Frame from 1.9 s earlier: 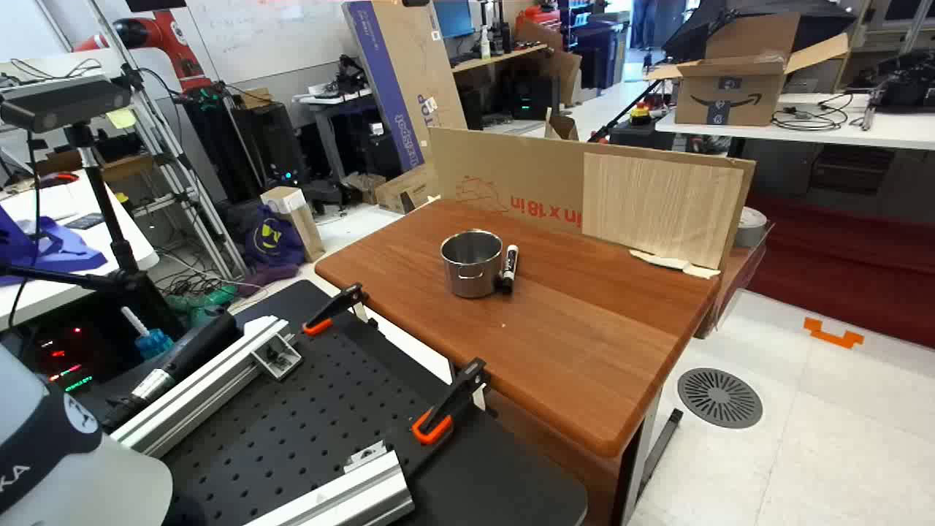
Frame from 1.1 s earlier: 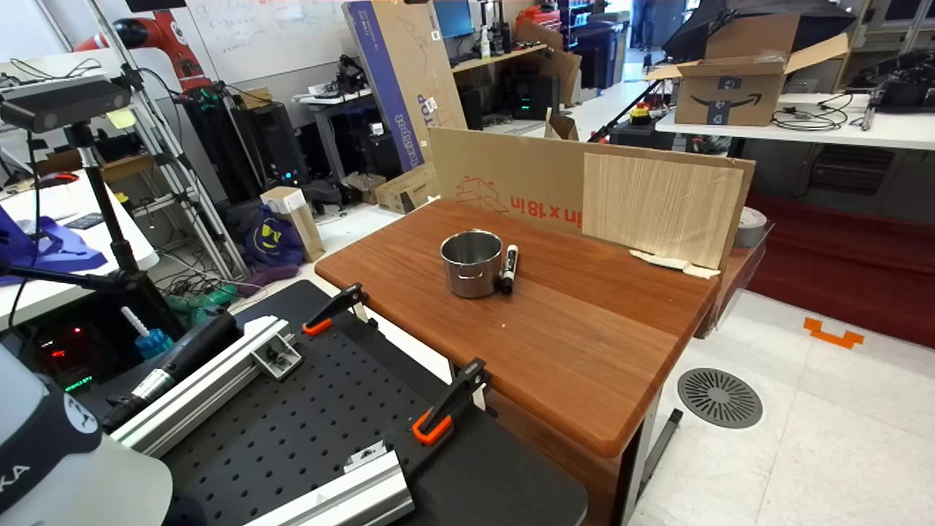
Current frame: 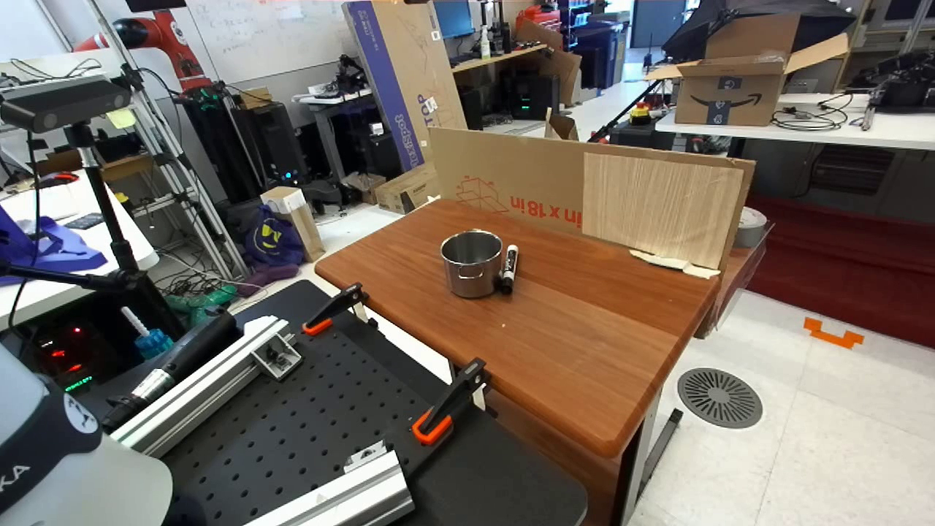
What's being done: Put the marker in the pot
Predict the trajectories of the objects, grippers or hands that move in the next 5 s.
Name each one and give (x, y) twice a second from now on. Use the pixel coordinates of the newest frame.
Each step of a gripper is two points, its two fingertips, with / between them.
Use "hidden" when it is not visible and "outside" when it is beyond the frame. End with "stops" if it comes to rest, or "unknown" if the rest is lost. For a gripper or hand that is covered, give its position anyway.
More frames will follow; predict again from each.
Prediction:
gripper: outside outside outside outside outside outside outside outside outside outside/(427, 1) outside/(478, 29)

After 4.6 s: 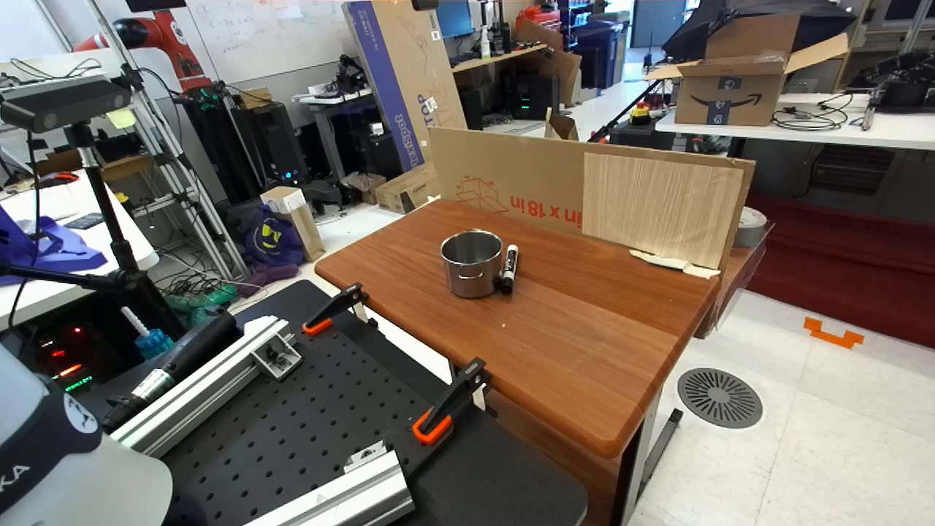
gripper: outside/(432, 6) outside/(488, 36) (589, 59)/(510, 83) (580, 125)/(511, 132) (565, 168)/(507, 167) (556, 203)/(503, 197) (548, 231)/(499, 222) (535, 249)/(489, 239) (530, 253)/(501, 247) (529, 254)/(519, 252) (533, 254)/(523, 252)

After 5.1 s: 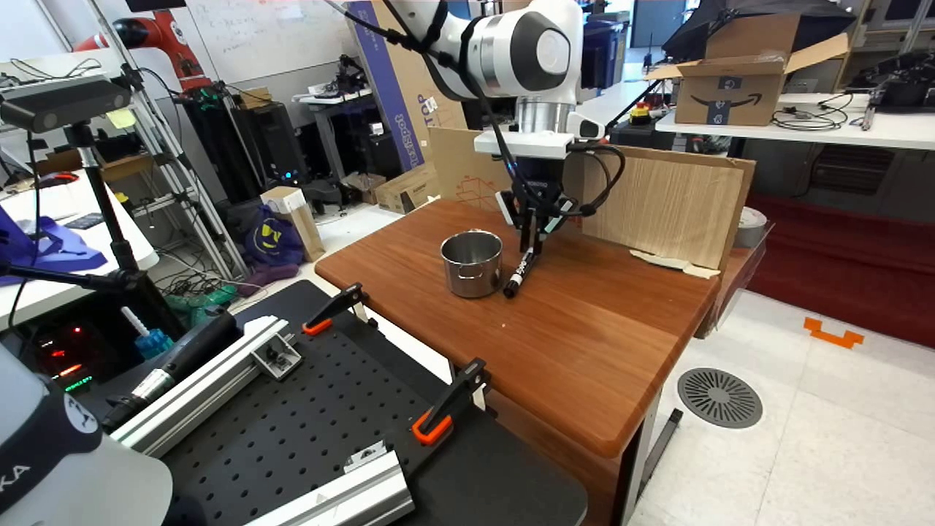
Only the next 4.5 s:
black and white marker: (520, 272) (528, 259) (533, 247) (516, 234) (500, 222) (486, 215) (483, 228) (480, 244) (478, 251) (478, 251)
gripper: (537, 254)/(527, 252) (551, 247)/(540, 245) (553, 224)/(542, 223) (541, 186)/(530, 185) (517, 180)/(507, 178) (503, 184)/(494, 182) (496, 203)/(488, 201) (501, 213)/(491, 211) (514, 212)/(483, 206) (518, 209)/(479, 202)

